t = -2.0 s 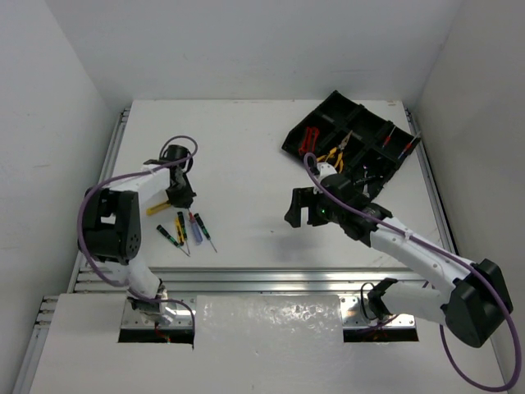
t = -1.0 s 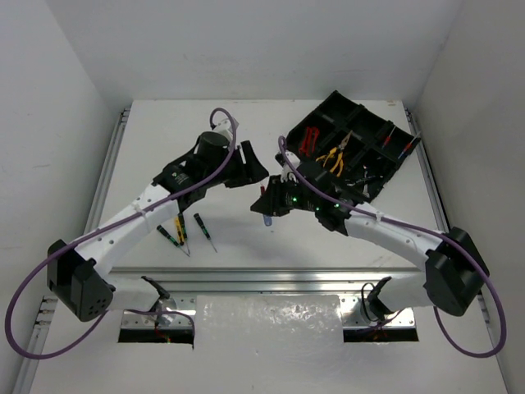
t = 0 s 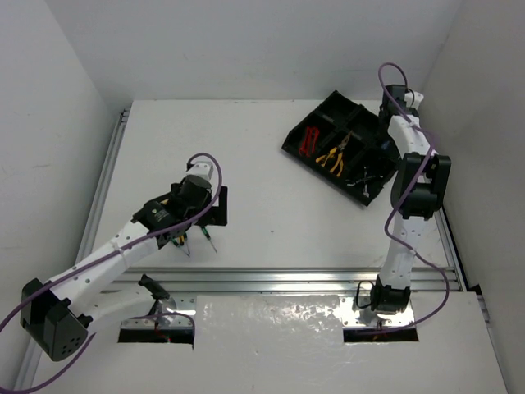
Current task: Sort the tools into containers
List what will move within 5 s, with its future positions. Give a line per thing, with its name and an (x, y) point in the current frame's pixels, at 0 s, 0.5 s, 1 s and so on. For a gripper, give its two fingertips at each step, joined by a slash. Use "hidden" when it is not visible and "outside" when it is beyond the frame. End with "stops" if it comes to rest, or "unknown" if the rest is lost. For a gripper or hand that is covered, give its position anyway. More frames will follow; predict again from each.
black and green precision screwdriver: (205, 232) (205, 232) (205, 232) (205, 232) (205, 232) (221, 235) (246, 216) (262, 205) (297, 170) (339, 137) (367, 123)
robot's left gripper: (195, 210)/(224, 213) (196, 207)/(226, 210) (196, 210)/(225, 205) (199, 229)/(219, 220) (198, 231)/(205, 228) (222, 228)/(223, 228) (250, 210)/(250, 209) (254, 208)/(256, 207) (204, 189)/(231, 179) (176, 207)/(207, 201) (175, 207)/(206, 201)
robot's right gripper: (391, 137)/(394, 139) (390, 134)/(406, 141) (371, 122)/(394, 133) (294, 154)/(324, 153) (286, 200)/(312, 194) (266, 226)/(284, 217) (246, 238)/(260, 231) (248, 218)/(248, 218) (319, 144)/(320, 144) (351, 125)/(352, 126) (370, 113)/(371, 114)

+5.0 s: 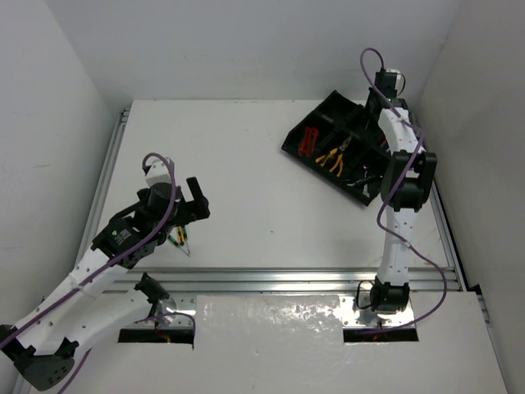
black and green precision screwdriver: (184, 232) (184, 232) (184, 232) (184, 232) (184, 232) (190, 229) (200, 225) (223, 223) (262, 212) (293, 184) (350, 121)
robot's left gripper: (175, 207)/(206, 201) (175, 208)/(206, 202) (175, 211)/(205, 201) (180, 228)/(192, 221) (181, 220)/(189, 215) (185, 218)/(188, 217) (194, 213)/(197, 211) (229, 215)/(231, 214) (259, 202)/(261, 201) (238, 196)/(263, 187) (204, 205)/(233, 198)
robot's right gripper: (370, 113)/(371, 114) (366, 119)/(369, 119) (349, 112)/(370, 115) (288, 153)/(313, 150) (292, 193)/(314, 188) (291, 195)/(312, 191) (286, 206)/(306, 200) (256, 223)/(271, 215) (250, 224)/(260, 219) (289, 187)/(291, 187) (363, 113)/(365, 114)

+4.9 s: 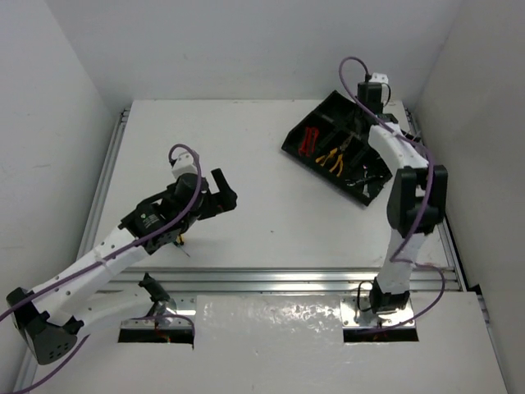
black and green precision screwdriver: (350, 121) hidden hidden (363, 131) hidden (366, 133) (366, 133) (366, 133) (366, 133) hidden (366, 133)
black and green precision screwdriver: (173, 240) (173, 240) (173, 240) (173, 240) (173, 240) (173, 241) (184, 238) (217, 222) (228, 216) (302, 140) (361, 122)
robot's left gripper: (206, 203)/(235, 195) (205, 224)/(234, 219) (201, 227)/(229, 220) (164, 223)/(186, 203) (158, 241)/(167, 228) (159, 238)/(165, 229) (163, 238)/(165, 236) (210, 200)/(211, 199) (226, 197)/(226, 196) (197, 189)/(216, 180) (199, 203)/(220, 201)
robot's right gripper: (361, 120)/(363, 120) (367, 106)/(369, 106) (362, 116)/(377, 115) (346, 101)/(370, 103) (299, 176)/(322, 174) (300, 182)/(322, 178) (277, 200)/(293, 190) (225, 223)/(238, 213) (218, 210)/(219, 210) (291, 142)/(293, 142) (371, 115)/(373, 116)

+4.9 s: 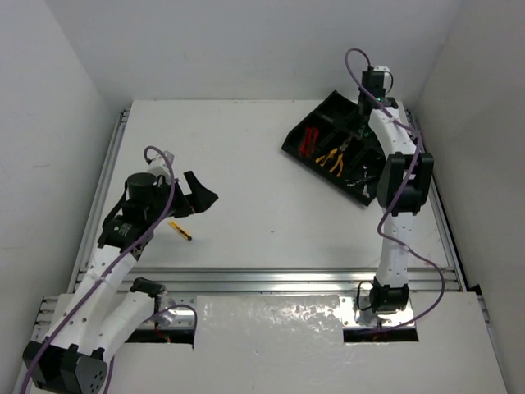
small yellow utility knife: (180, 230) (180, 230) (180, 230) (180, 230) (180, 231) (184, 231) (204, 224) (216, 219) (260, 170) hidden hidden
robot's left gripper: (195, 200)/(217, 196) (199, 203)/(220, 202) (193, 203)/(216, 199) (171, 229)/(186, 213) (171, 237)/(179, 227) (178, 229)/(179, 228) (205, 221)/(206, 220) (217, 215)/(218, 214) (202, 216)/(219, 202) (180, 204)/(204, 193) (183, 210)/(207, 201)
robot's right gripper: (366, 112)/(368, 113) (374, 108)/(376, 108) (359, 115)/(376, 116) (291, 115)/(316, 111) (280, 186)/(302, 179) (278, 195)/(300, 186) (236, 234)/(251, 226) (211, 227)/(221, 224) (222, 222)/(222, 222) (304, 115)/(305, 115) (344, 90)/(345, 90)

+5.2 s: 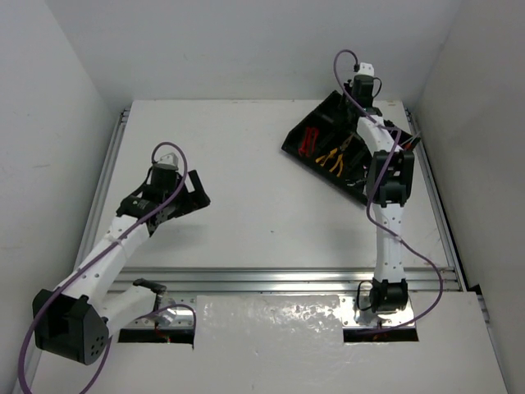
large yellow utility knife: hidden (165, 205) (165, 205) (165, 203) (192, 212) (247, 206) (278, 176) (327, 117) hidden (337, 116) (338, 117)
robot's left gripper: (184, 209)/(208, 200) (170, 198)/(196, 183) (146, 216)/(154, 192) (160, 206)/(162, 199) (176, 207)/(177, 204) (247, 201)/(250, 199) (252, 202)/(271, 190) (204, 186)/(234, 182) (198, 206)/(228, 210) (194, 204)/(224, 206) (160, 195)/(191, 187)
robot's right gripper: (343, 98)/(344, 99) (330, 94)/(349, 97) (293, 155)/(319, 154) (282, 204)/(305, 198) (271, 211)/(290, 203) (248, 222)/(264, 218) (260, 214)/(261, 214) (326, 123)/(328, 123) (346, 99)/(348, 100) (336, 98)/(349, 99) (324, 128)/(353, 128)

